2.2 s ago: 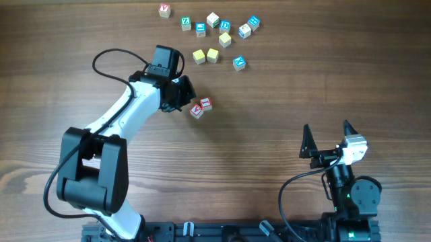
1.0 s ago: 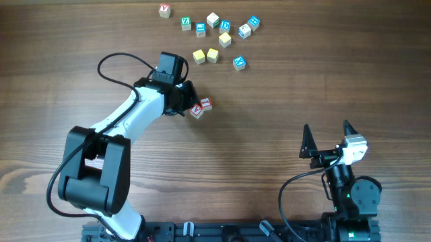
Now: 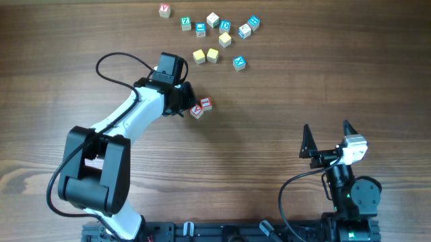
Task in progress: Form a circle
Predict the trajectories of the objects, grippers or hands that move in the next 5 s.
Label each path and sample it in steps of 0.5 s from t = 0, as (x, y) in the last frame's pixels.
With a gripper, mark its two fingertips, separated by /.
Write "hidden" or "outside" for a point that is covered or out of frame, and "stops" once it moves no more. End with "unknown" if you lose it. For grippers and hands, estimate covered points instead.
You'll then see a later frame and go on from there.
robot's left gripper: (183, 105)/(192, 101) (186, 108)/(196, 104) (182, 110)/(193, 103) (183, 110)/(194, 103) (184, 111)/(197, 103) (185, 110)/(197, 103) (184, 110)/(196, 102) (184, 111)/(196, 103) (186, 111)/(196, 105) (184, 112)/(197, 103) (169, 106)/(181, 96)

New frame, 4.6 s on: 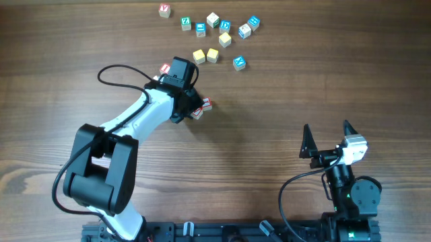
robot's left gripper: (183, 112)/(196, 102) (164, 106)/(175, 95) (128, 116)/(142, 96) (117, 123)/(133, 97) stops
robot's right gripper: (307, 125)/(343, 120) (307, 125)/(344, 120) (307, 125)/(344, 120) (308, 124)/(345, 119) (301, 127)/(337, 120) (306, 112)/(343, 103) (298, 39)/(331, 40) (244, 33)/(273, 31) (230, 60)/(245, 55) (230, 61)/(247, 54) (232, 64)/(245, 58)

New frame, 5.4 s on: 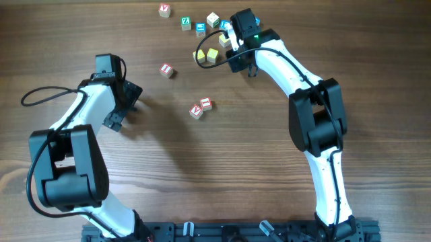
blue X letter block: hidden hidden (236, 95) hidden hidden hidden hidden hidden hidden (225, 115) (224, 114)
robot's right gripper: (234, 62)/(241, 59) (242, 55)/(250, 51) (231, 92)/(239, 89) (218, 107)/(226, 105) (221, 110)/(229, 109) (220, 109)/(228, 107) (220, 110)/(228, 108) (219, 111)/(230, 108) (223, 105)/(234, 103) (237, 115)/(247, 114) (229, 121)/(239, 120)

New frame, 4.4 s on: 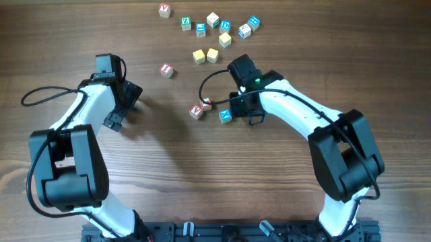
robot's right gripper: (236, 111)/(248, 110) (230, 122)/(240, 121) (227, 120)/(236, 120) (218, 121)/(227, 121) (223, 124)/(223, 124) (224, 123)/(224, 123) (222, 116)/(223, 116) stops

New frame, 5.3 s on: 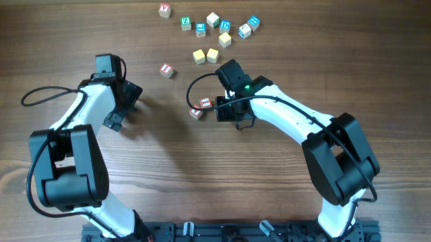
robot's right gripper: (225, 114)/(225, 114) (226, 115)/(226, 115) (225, 113)/(225, 113) (225, 113)/(225, 113) (226, 115)/(226, 115) (224, 111)/(224, 111) (224, 111)/(224, 111) (223, 110)/(223, 110) (226, 113)/(226, 113) (217, 62)/(217, 62) (178, 103)/(178, 103)

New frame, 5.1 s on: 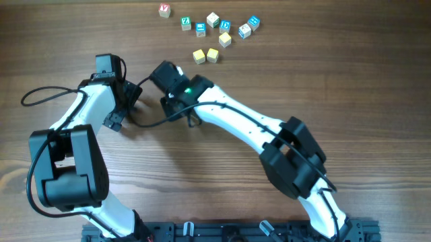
robot's right gripper: (177, 105)/(178, 105) (181, 107)/(181, 107) (186, 108)/(186, 108) (188, 110)/(188, 110) (176, 65)/(176, 65) (237, 94)/(237, 94) (228, 103)/(228, 103) stops

